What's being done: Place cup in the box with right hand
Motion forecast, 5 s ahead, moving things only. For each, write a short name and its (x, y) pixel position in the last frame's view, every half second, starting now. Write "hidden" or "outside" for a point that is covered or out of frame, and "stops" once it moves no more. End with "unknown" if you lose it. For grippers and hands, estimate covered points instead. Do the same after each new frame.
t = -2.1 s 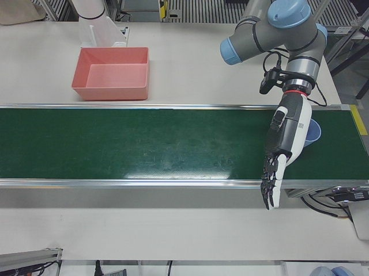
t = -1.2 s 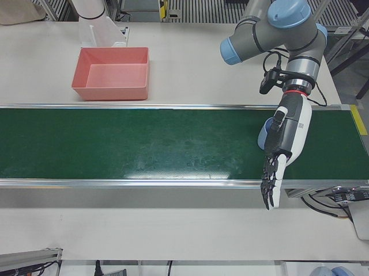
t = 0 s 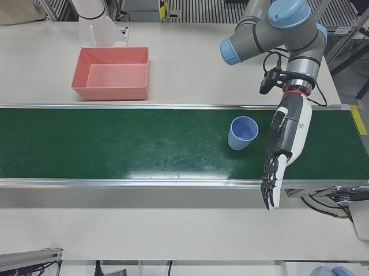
blue plastic cup: (243, 133) (234, 133) (221, 133) (206, 132) (191, 132) (177, 132) (162, 132) (148, 132) (134, 132) (123, 132) (112, 132)

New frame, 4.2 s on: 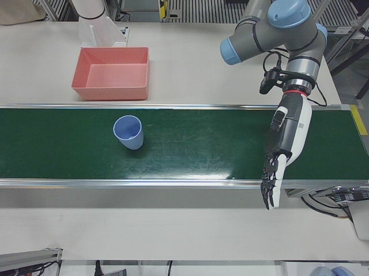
blue plastic cup: (129, 132) (118, 132) (107, 132) (96, 132) (82, 132) (68, 132) (54, 132) (39, 132) (25, 132) (14, 132) (5, 132)

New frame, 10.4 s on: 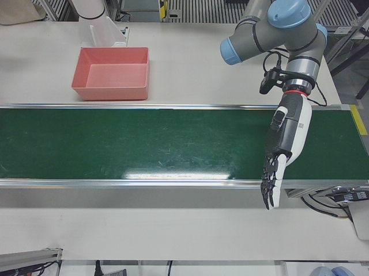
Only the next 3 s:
blue plastic cup: hidden hidden (63, 37) (89, 54) (108, 67) (110, 67) (112, 66)

